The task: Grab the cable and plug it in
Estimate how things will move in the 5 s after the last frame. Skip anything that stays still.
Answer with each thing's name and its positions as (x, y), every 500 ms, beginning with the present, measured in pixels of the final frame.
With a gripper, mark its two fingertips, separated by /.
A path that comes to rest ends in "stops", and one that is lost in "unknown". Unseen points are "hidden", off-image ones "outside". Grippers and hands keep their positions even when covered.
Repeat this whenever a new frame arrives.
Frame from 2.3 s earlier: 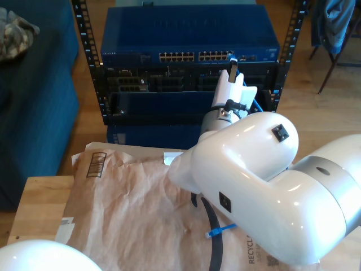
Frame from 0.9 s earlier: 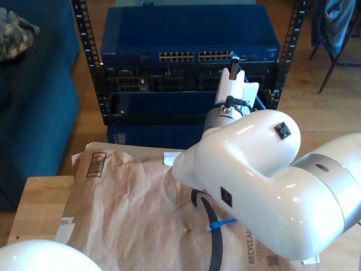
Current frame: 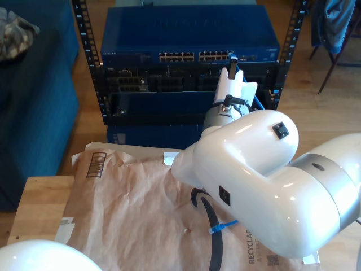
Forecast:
robot's right gripper: (234, 62)/(233, 65) (233, 61)/(232, 63) (236, 62)/(235, 64) (237, 61)/(236, 64) (232, 59)/(231, 62) (226, 63)/(226, 65) (231, 65)/(231, 67) (229, 58)/(229, 61) (229, 61)/(228, 63) stops

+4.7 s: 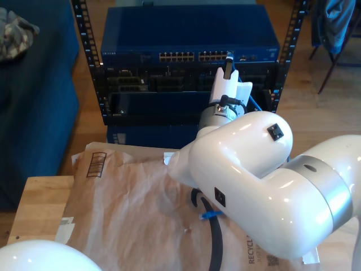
robot's right gripper: (229, 62)/(229, 65) (232, 62)/(232, 65) (232, 61)/(232, 64) (230, 59)/(229, 61) (232, 57)/(232, 60) (235, 57)/(233, 69) (261, 60)/(256, 83) (338, 69)/(338, 102) outside outside outside

